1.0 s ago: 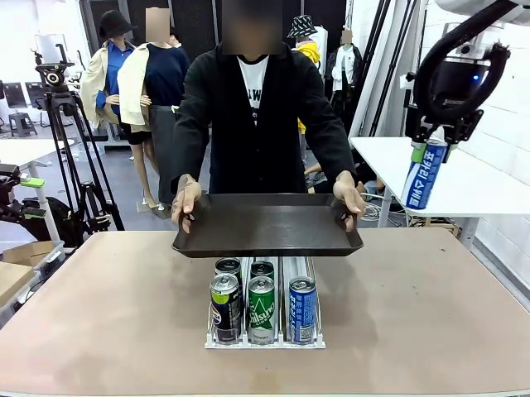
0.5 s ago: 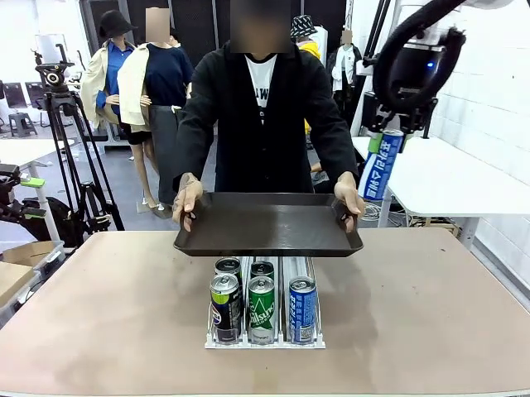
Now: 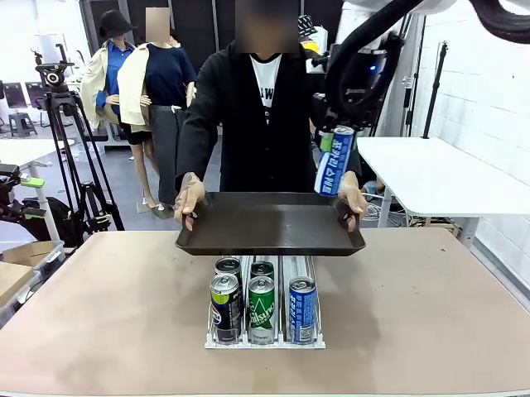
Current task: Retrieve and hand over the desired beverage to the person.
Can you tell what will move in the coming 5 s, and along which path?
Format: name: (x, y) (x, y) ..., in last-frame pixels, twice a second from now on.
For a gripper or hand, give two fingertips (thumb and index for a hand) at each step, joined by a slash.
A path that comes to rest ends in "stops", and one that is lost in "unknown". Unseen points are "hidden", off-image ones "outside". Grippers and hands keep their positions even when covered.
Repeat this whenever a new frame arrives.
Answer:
blue Pocari Sweat can: (334, 161) (313, 174) (310, 189) (310, 196) (311, 198) (311, 199) (310, 203) (309, 200) stops
robot's right gripper: (349, 149)/(326, 151) (324, 163)/(303, 166) (322, 176)/(302, 180) (321, 185)/(302, 189) (323, 187)/(304, 191) (326, 177)/(301, 182) (338, 157)/(304, 163) (338, 158)/(305, 164) (338, 158)/(305, 164) (338, 158)/(305, 164) (345, 153)/(311, 153)

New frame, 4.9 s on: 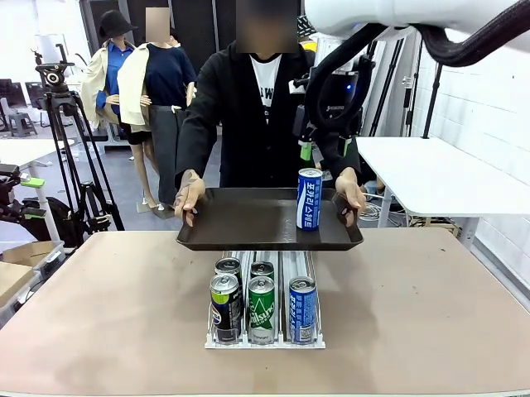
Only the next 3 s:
blue Pocari Sweat can: (309, 199) (308, 185) (304, 138) (294, 136) (295, 165) (295, 187) (294, 193)
dark rectangular tray: (270, 219) (269, 205) (270, 158) (267, 154) (271, 179) (272, 197) (271, 202)
hand on the left: (186, 208)/(191, 225) (188, 194)/(191, 210) (201, 146)/(204, 159) (210, 146)/(212, 157) (219, 171)/(219, 182) (226, 188)/(223, 199) (226, 190)/(223, 202)
hand on the right: (358, 207)/(348, 226) (354, 192)/(347, 212) (343, 145)/(340, 161) (325, 143)/(323, 155) (323, 170)/(322, 181) (321, 191)/(320, 201) (320, 199)/(319, 208)
robot's right gripper: (341, 155)/(307, 158) (380, 152)/(346, 145) (430, 166)/(399, 148) (468, 196)/(443, 168) (470, 219)/(459, 184) (460, 236)/(457, 199) (456, 238)/(456, 200)

